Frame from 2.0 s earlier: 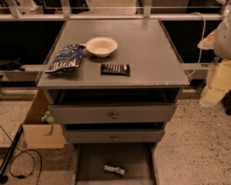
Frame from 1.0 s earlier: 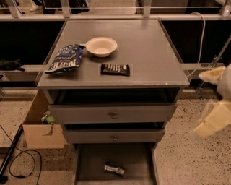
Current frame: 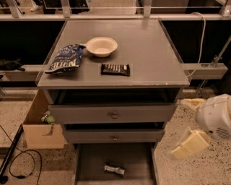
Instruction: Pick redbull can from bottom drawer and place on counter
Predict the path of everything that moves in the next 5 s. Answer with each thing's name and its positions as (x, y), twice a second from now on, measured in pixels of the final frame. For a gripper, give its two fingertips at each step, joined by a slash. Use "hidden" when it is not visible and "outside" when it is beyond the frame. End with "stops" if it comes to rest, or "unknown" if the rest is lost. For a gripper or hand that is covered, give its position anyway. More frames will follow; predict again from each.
robot gripper: (179, 102)/(169, 156) (164, 119)/(148, 163) (156, 130)/(139, 169) (151, 137)/(135, 174) (146, 145)/(131, 180) (143, 146)/(129, 180) (140, 147)/(127, 181) (135, 150)/(123, 181) (134, 153)/(122, 182) (131, 155)/(119, 183) (125, 157)/(113, 184)

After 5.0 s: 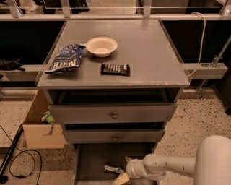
silver Red Bull can: (114, 170) (114, 170) (114, 170) (114, 170) (114, 170) (114, 169) (114, 169) (115, 169) (120, 168) (131, 168) (146, 166)
robot gripper: (125, 157)/(113, 184) (124, 157)/(112, 183) (123, 158)/(112, 182) (122, 158)/(111, 182) (120, 159)/(110, 180) (118, 163)/(112, 175) (117, 165)/(113, 173) (118, 165)/(114, 173) (122, 164)/(118, 172) (134, 164)/(130, 172) (149, 162)/(145, 172)

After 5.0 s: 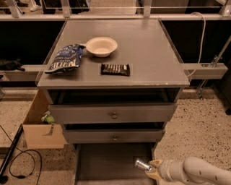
silver Red Bull can: (146, 166) (146, 164) (145, 160) (149, 153) (154, 137) (162, 118) (169, 106) (166, 84) (162, 69) (157, 57) (152, 46)
robot gripper: (149, 162)/(145, 172) (149, 160)/(145, 170) (148, 155)/(145, 166) (152, 147)/(149, 160) (158, 131)/(155, 144) (165, 112)/(162, 127) (172, 100)/(169, 115) (169, 77)/(167, 92) (165, 62)/(162, 77) (160, 50)/(158, 65) (156, 39)/(153, 54)

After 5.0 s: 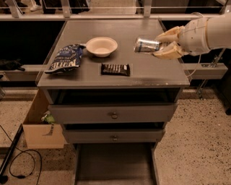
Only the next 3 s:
silver Red Bull can: (152, 46) (154, 47) (158, 51) (156, 55) (152, 59) (152, 60) (152, 61)
robot gripper: (156, 39)/(153, 54) (158, 39)/(155, 54) (161, 43)/(158, 57) (159, 48)/(157, 61) (155, 52)/(153, 64) stops

